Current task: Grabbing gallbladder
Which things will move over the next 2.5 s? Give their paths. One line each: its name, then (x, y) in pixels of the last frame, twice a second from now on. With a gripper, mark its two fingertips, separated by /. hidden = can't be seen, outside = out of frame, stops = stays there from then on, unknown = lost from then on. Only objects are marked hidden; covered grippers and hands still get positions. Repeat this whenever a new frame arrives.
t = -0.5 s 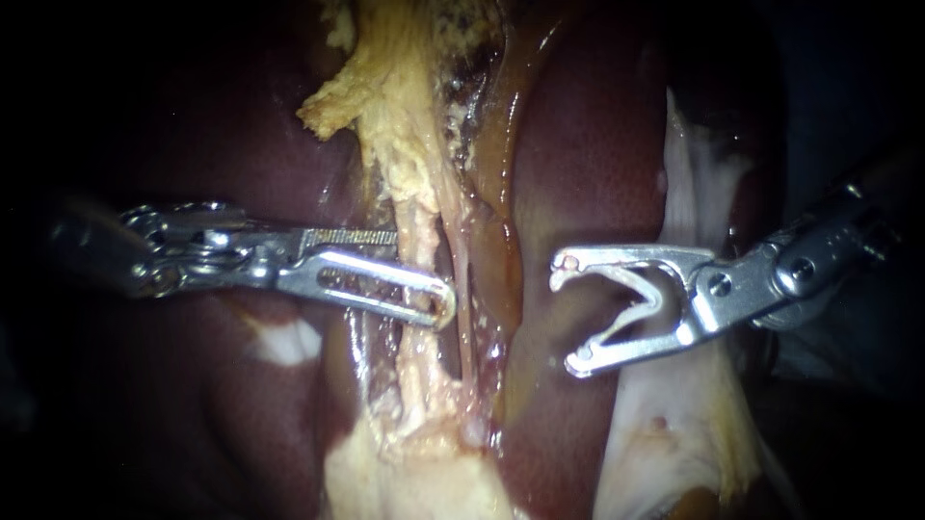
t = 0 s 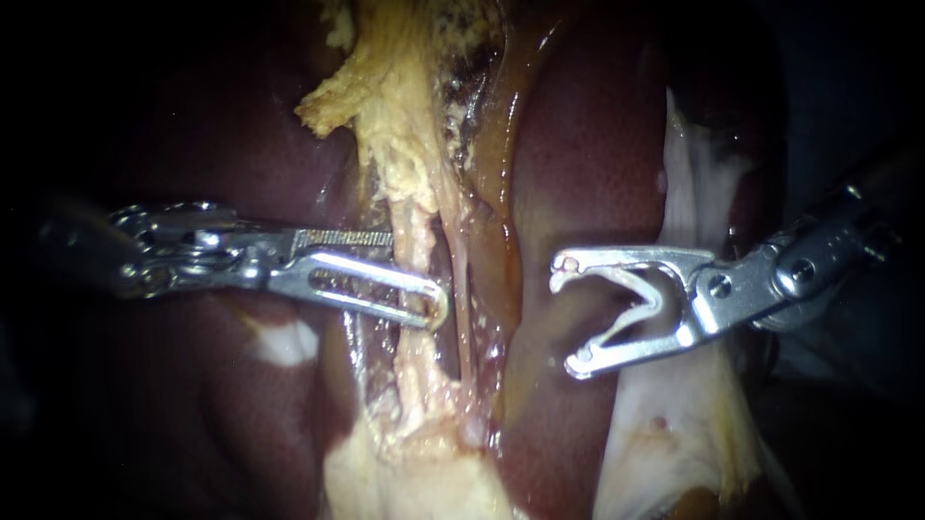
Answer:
left gripper: (445, 308)/(416, 241) (371, 316)/(341, 251) (348, 228)/(318, 143) (379, 137)/(332, 61) (390, 127)/(350, 59) (399, 91)/(392, 79)

